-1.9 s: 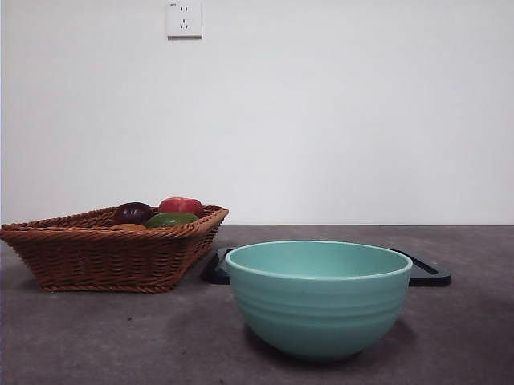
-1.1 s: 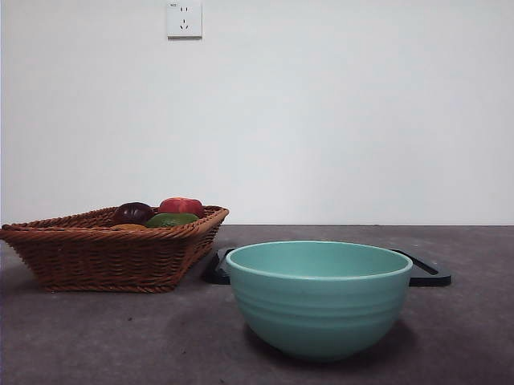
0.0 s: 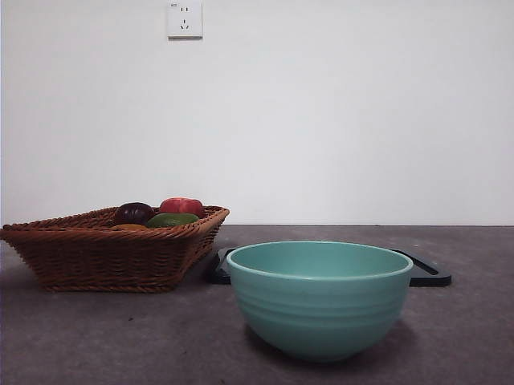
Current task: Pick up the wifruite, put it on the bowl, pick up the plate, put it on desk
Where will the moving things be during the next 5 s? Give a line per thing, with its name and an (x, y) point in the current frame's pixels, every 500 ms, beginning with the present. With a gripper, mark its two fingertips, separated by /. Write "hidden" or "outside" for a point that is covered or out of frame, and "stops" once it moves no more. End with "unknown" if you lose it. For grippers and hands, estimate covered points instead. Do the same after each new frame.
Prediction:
orange fruit: (126, 245) (126, 245) (126, 245) (126, 245) (126, 245) (126, 245) (126, 245) (124, 244) (116, 217) (127, 130) (240, 69)
left gripper: outside outside outside outside (14, 83)/(90, 19) (72, 149)/(149, 133) (89, 233)/(165, 228) (87, 250)/(156, 248) (92, 221)/(143, 222) (100, 133)/(158, 135) (202, 80)/(280, 71)

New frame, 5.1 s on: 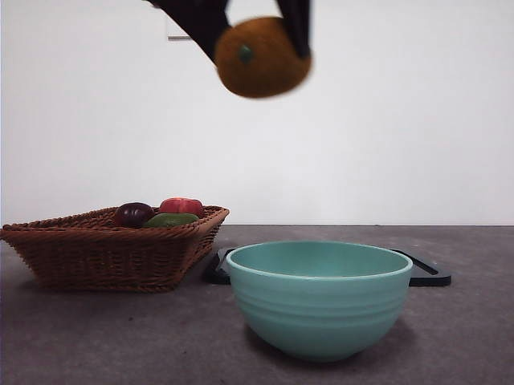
orange fruit: (263, 57) (336, 223) (311, 282) (310, 284) (313, 292) (318, 298) stops
left gripper: (222, 70)/(304, 58) (296, 226)/(382, 235) (273, 281)/(351, 289) (272, 283)/(352, 290) (275, 273)/(365, 279) (291, 206)/(406, 204) outside outside outside outside outside

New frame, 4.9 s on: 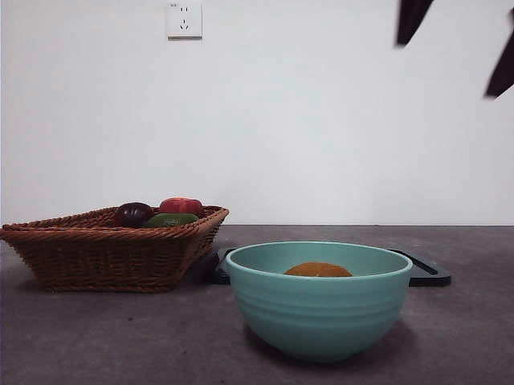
orange fruit: (318, 298) (318, 298) (316, 298) (307, 292) (320, 240) (320, 238) hidden hidden hidden hidden hidden
teal bowl: (319, 299) (319, 299) (317, 300) (308, 295) (322, 240) (320, 237) (316, 243) stops
right gripper: (401, 45)/(490, 96) (352, 219)/(438, 230) (365, 285)/(424, 282) (361, 278)/(373, 275) (365, 224)/(373, 222) (357, 226)/(363, 225) (345, 235)/(363, 241) (322, 115)/(369, 126) outside outside outside

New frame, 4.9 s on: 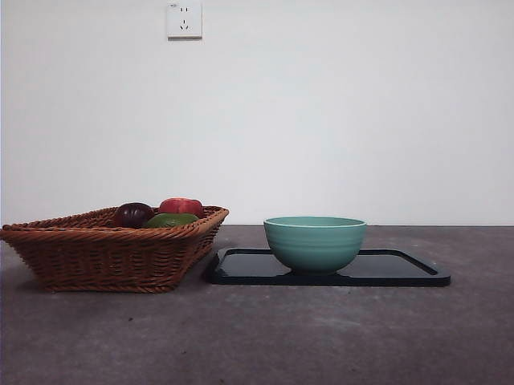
left gripper: outside outside outside (238, 54)/(323, 0) (262, 128)/(349, 101) (284, 166)/(358, 153) (287, 207)/(356, 201) (290, 239)/(355, 237) (290, 244)/(342, 243) (288, 206)/(336, 208) (269, 136)/(319, 138)

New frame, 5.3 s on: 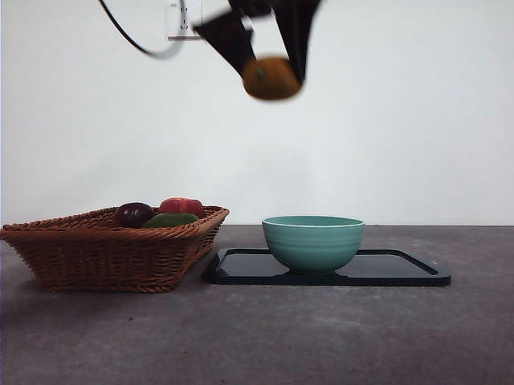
orange fruit: (272, 78) (119, 36) (113, 138) (125, 207) (128, 236) (131, 240) stops
left gripper: (249, 83)/(301, 83) (86, 28)/(155, 46) (87, 139)/(147, 146) (102, 211)/(154, 212) (106, 239)/(157, 238) (98, 237)/(166, 233) (88, 176)/(165, 166) outside outside outside outside

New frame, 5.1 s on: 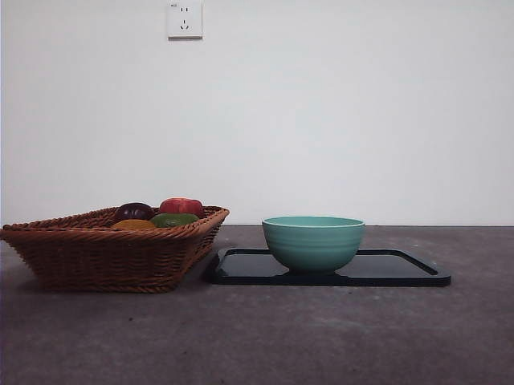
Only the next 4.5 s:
teal bowl: (313, 244) (313, 244) (313, 244) (313, 244) (313, 244) (317, 217) (337, 128) (339, 241) (334, 307) (340, 307)
right gripper: outside outside (331, 67)/(420, 108) (309, 169)/(383, 188) (327, 233)/(384, 242) (358, 215)/(365, 218) (393, 115)/(402, 116) (398, 226)/(410, 223) (387, 297)/(416, 293) (367, 283)/(460, 283)

